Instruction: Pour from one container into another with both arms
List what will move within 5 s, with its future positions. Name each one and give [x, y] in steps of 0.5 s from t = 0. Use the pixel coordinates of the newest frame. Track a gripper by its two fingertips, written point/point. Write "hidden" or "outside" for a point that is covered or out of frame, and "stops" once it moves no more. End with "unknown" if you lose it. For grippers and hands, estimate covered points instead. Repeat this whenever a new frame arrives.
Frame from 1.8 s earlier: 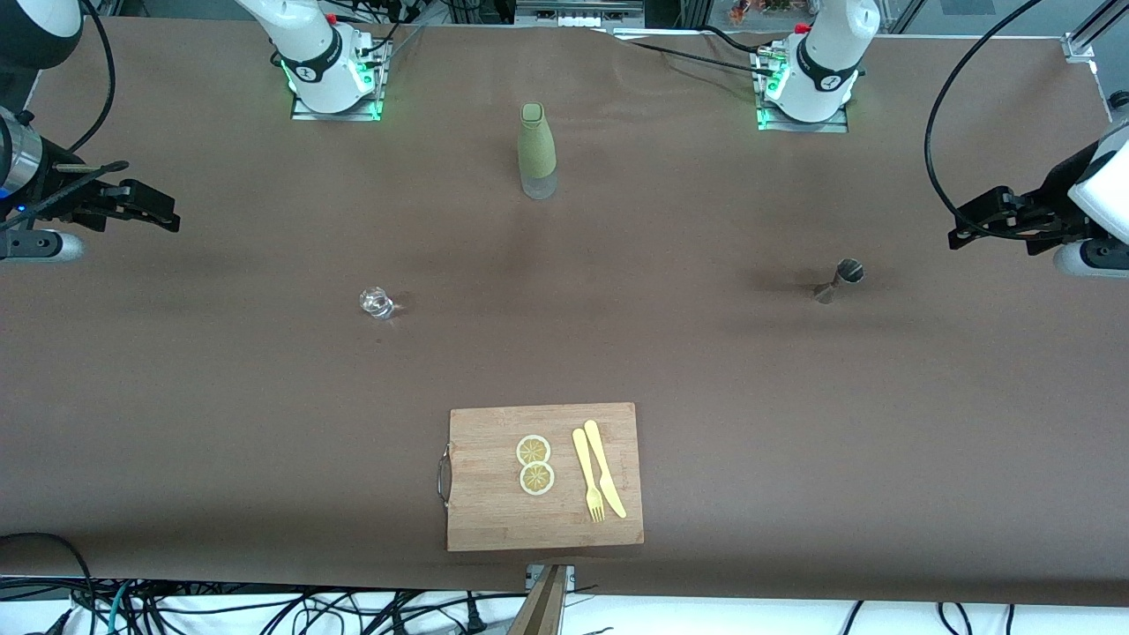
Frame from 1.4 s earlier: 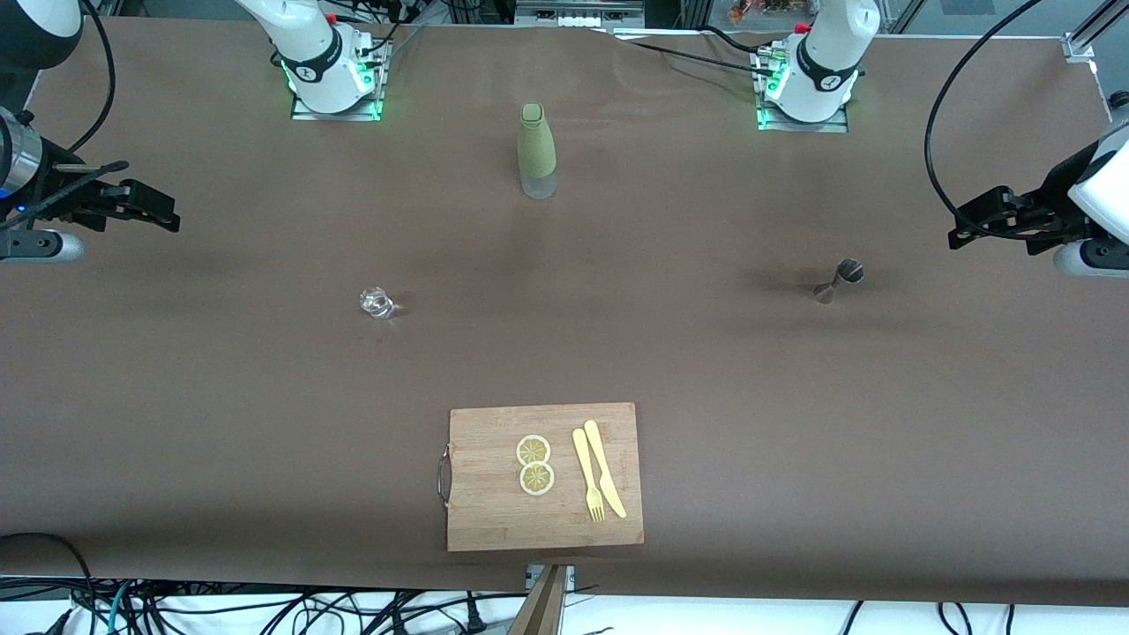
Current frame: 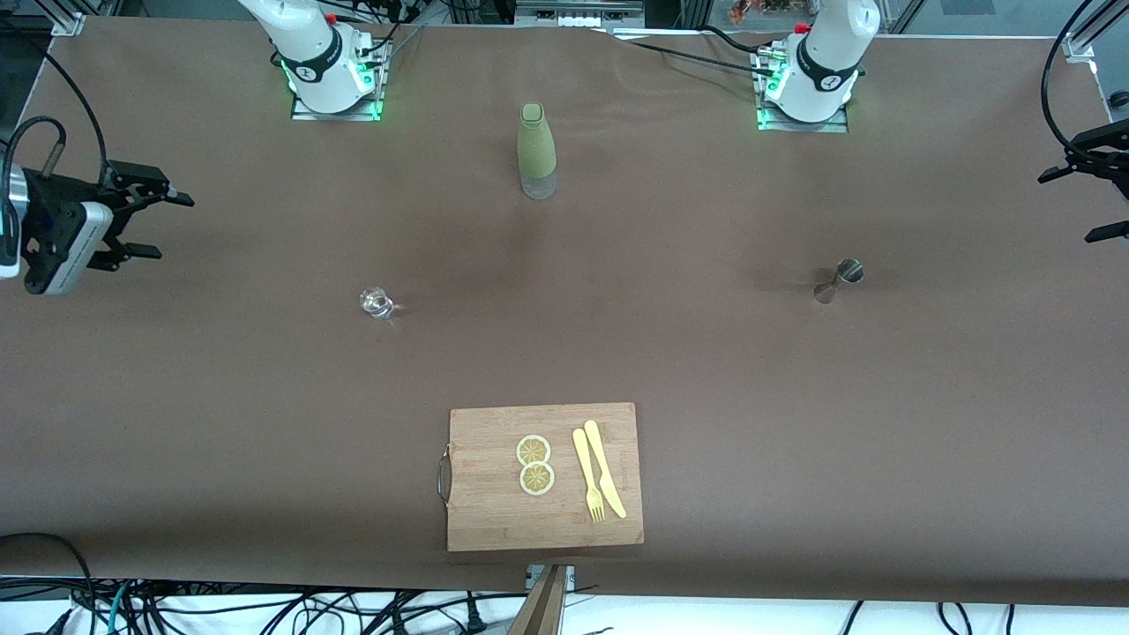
small clear glass: [378, 303] [378, 303] [378, 303] [378, 303] [378, 303] [378, 303] [377, 303] [375, 302] [375, 304] [382, 307] [401, 308]
robot's left gripper: [1044, 180]/[1087, 234] [1031, 170]/[1042, 229] [961, 164]/[965, 215] [915, 198]/[925, 242] [884, 233]/[895, 277] [860, 249]/[867, 292] [847, 261]/[855, 304] [832, 266]/[838, 309] [828, 266]/[835, 308] [830, 269]/[836, 305] [828, 281]/[830, 292]
robot's right gripper: [160, 252]/[190, 204] [209, 293]/[219, 239] [276, 323]/[281, 274] [322, 330]/[332, 284] [360, 330]/[369, 286] [379, 324]/[384, 281] [390, 324]/[395, 284] [398, 312]/[400, 298] [397, 313]/[398, 307] [411, 316]/[412, 310] [437, 314]/[437, 308]

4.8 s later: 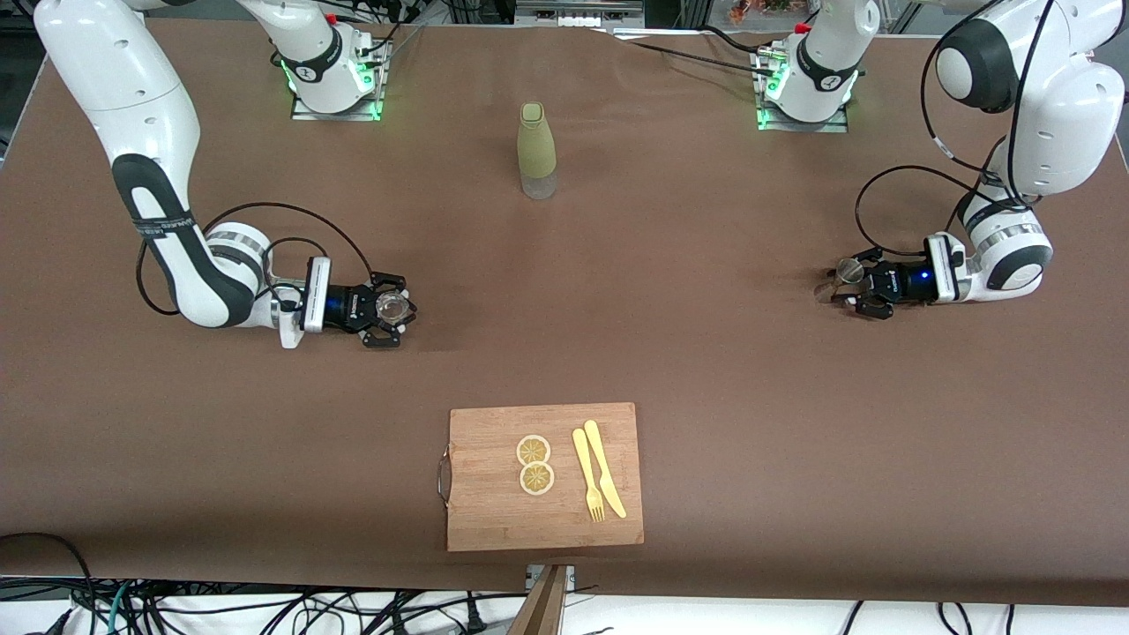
small clear glass: [393, 309] [410, 307] [422, 305] [491, 295] [554, 284] [582, 285] [589, 291] [591, 289] [591, 291] [599, 298] [603, 302]
metal jigger: [840, 280] [836, 282] [811, 286] [729, 310] [654, 327] [614, 321] [605, 321] [621, 326] stops
robot's left gripper: [829, 274]/[833, 299] [828, 282]/[830, 292] [803, 284]/[803, 294] [725, 313]/[724, 323] [644, 327]/[644, 337] [600, 316]/[600, 327] [595, 315]/[595, 326] [612, 325]/[612, 335] stops
robot's right gripper: [423, 316]/[424, 310] [443, 314]/[444, 307] [455, 316]/[456, 309] [518, 315]/[519, 307] [583, 302]/[584, 294] [604, 302]/[606, 295] [609, 309]/[610, 303] [611, 308]/[613, 301] [607, 311]/[609, 305] [611, 317]/[612, 311] [615, 317]/[617, 310]

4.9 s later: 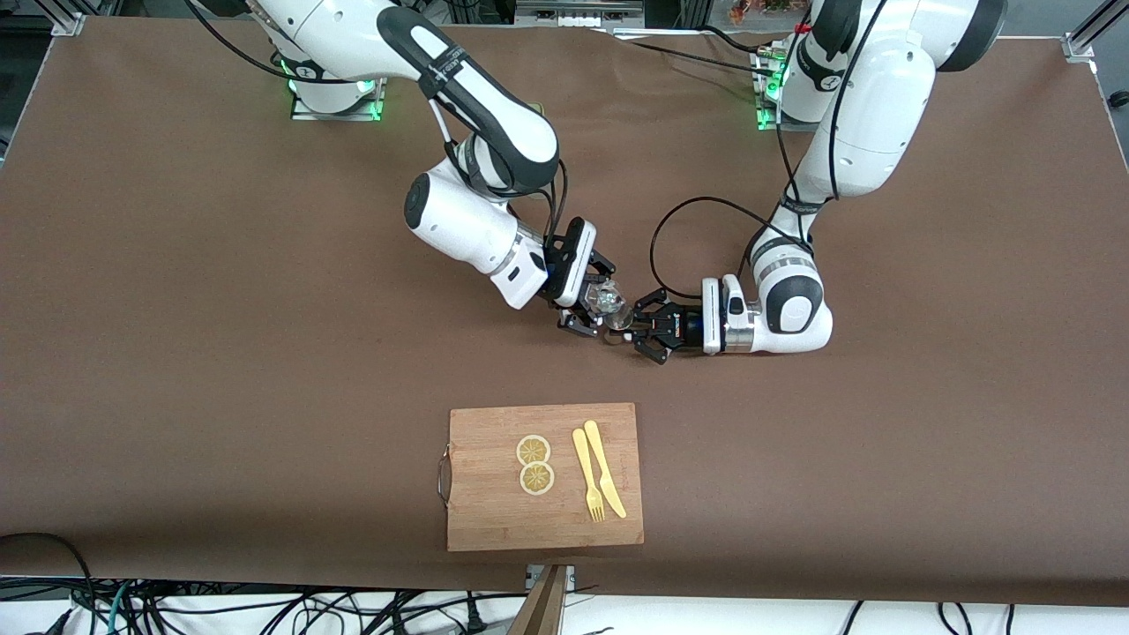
small clear glass: [603, 302] [601, 303] [601, 302] [610, 297] [603, 296] [553, 310] [433, 315] [338, 305] [330, 304] stops
metal jigger: [617, 325] [617, 325] [617, 325] [617, 325] [624, 325] [683, 322] [781, 316] [849, 294] [854, 286] [858, 279] [858, 278]
robot's left gripper: [609, 322]/[609, 333] [608, 320]/[608, 331] [608, 320]/[608, 330] [608, 320]/[608, 330] [615, 322]/[615, 332] [670, 318]/[669, 328] [771, 316]/[771, 326] [841, 293]/[842, 302] [856, 281]/[857, 291] [848, 278]/[849, 287] [862, 274]/[866, 307]
robot's right gripper: [615, 317]/[617, 310] [613, 319]/[615, 313] [612, 323]/[614, 317] [627, 317]/[630, 310] [620, 319]/[624, 312] [583, 326]/[586, 318] [467, 319]/[467, 311] [375, 310]/[375, 302] [356, 310]/[356, 303] stops

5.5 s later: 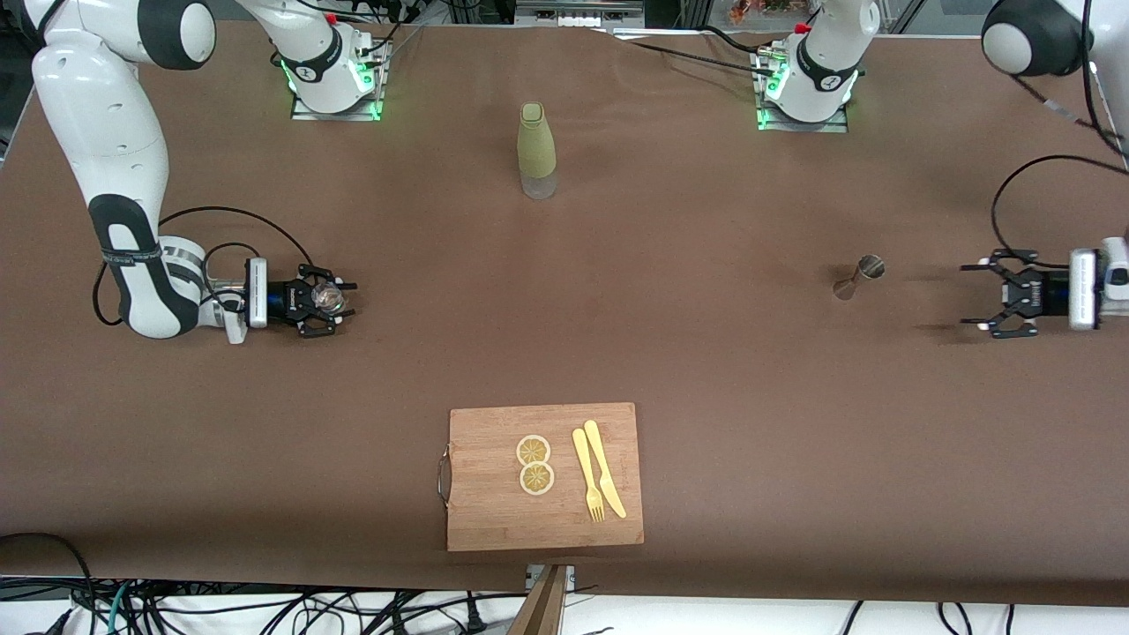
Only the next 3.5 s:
robot's left gripper: [961, 271]/[961, 320] [994, 254]/[1004, 301] [921, 267]/[957, 297] [942, 260]/[992, 293] [983, 222]/[1051, 233] [952, 225]/[1021, 229] [940, 227]/[1009, 232] [928, 230]/[997, 233]
robot's right gripper: [356, 311]/[355, 287] [336, 314]/[334, 271] [272, 310]/[272, 266] [214, 294]/[219, 246] [171, 267]/[192, 229] [129, 243]/[174, 218] [110, 196]/[178, 194] [85, 222]/[151, 236]

